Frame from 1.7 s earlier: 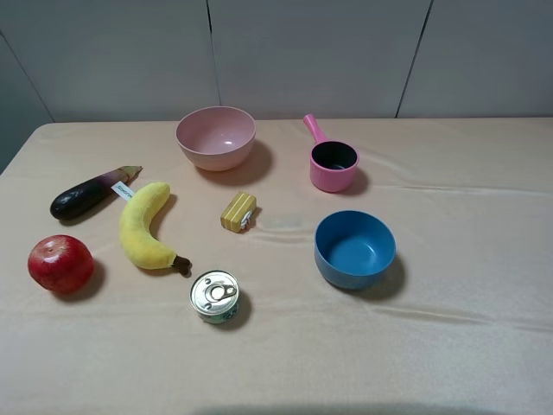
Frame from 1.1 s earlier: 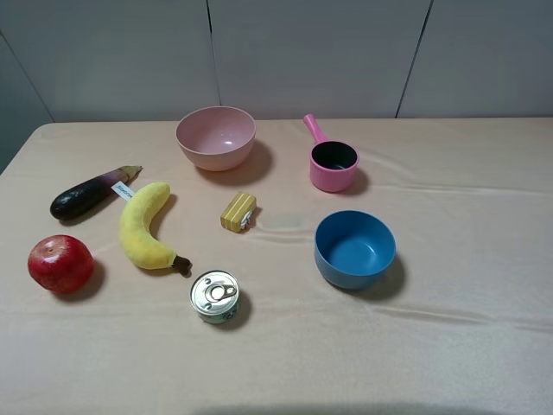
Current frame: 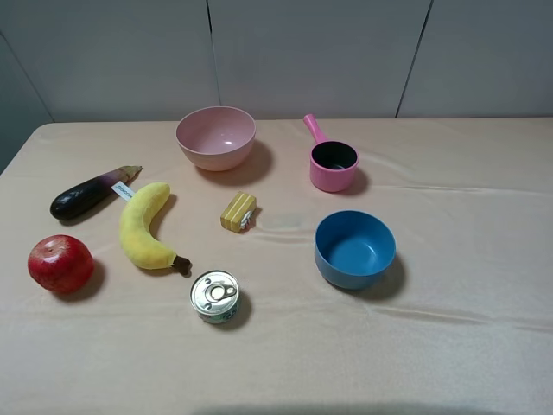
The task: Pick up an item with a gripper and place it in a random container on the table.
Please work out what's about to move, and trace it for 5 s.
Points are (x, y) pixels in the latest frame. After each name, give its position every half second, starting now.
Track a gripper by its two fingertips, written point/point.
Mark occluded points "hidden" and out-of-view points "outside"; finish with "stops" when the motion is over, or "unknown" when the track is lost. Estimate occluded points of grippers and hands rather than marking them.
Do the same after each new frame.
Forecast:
black robot gripper: outside outside outside outside outside (0, 176)/(22, 168) (0, 164)/(62, 158) (59, 174)/(127, 171) (81, 193)/(146, 191) (97, 210)/(159, 210) (108, 212)/(166, 213)

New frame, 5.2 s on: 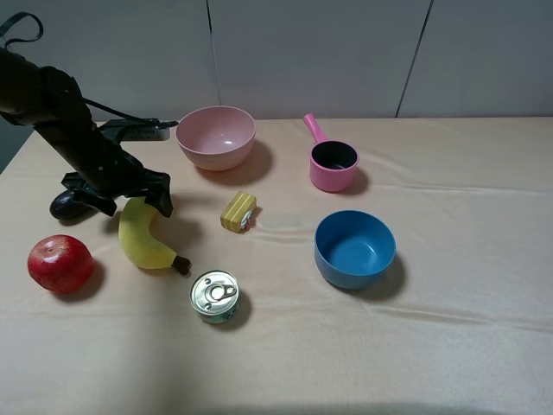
yellow plush banana: (144, 230) (144, 230) (144, 230) (144, 230) (145, 228) (146, 220) (148, 204) (151, 179) (166, 125) (176, 72) (197, 76)
black robot gripper: (112, 215)/(169, 216) (116, 219)/(171, 220) (118, 220)/(170, 221) (122, 223)/(163, 225) (129, 219)/(153, 223) (133, 212)/(149, 217) (136, 197)/(152, 202) (140, 173)/(156, 178) (157, 117)/(172, 123) (165, 63)/(179, 67) (188, 65)/(200, 70)

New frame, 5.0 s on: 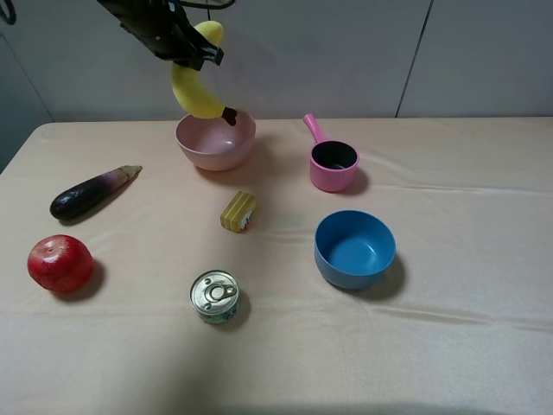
yellow plush banana: (197, 76) (208, 85) (213, 99) (213, 111) (213, 117) (213, 118) (211, 119) (209, 118) stops
black robot gripper: (188, 65)/(200, 70) (200, 75)/(210, 80) (205, 90)/(216, 96) (206, 101)/(216, 107) (206, 106)/(216, 112) (206, 106)/(216, 112) (204, 108)/(215, 114) (198, 107)/(219, 117) (192, 103)/(227, 120) (189, 99)/(232, 120) (174, 86)/(220, 110)

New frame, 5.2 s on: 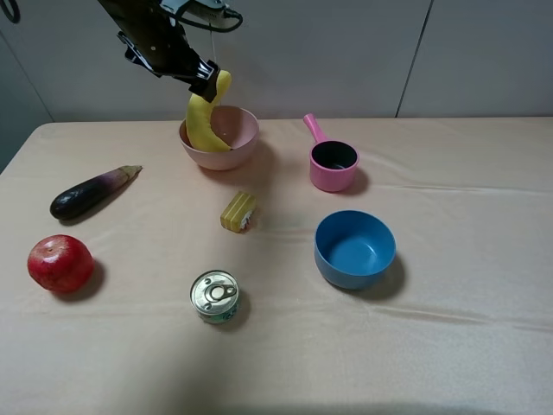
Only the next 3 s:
black robot gripper: (162, 76)/(211, 102) (115, 67)/(175, 95) (48, 129)/(112, 145) (0, 209)/(50, 214) (0, 311)/(2, 307) outside outside

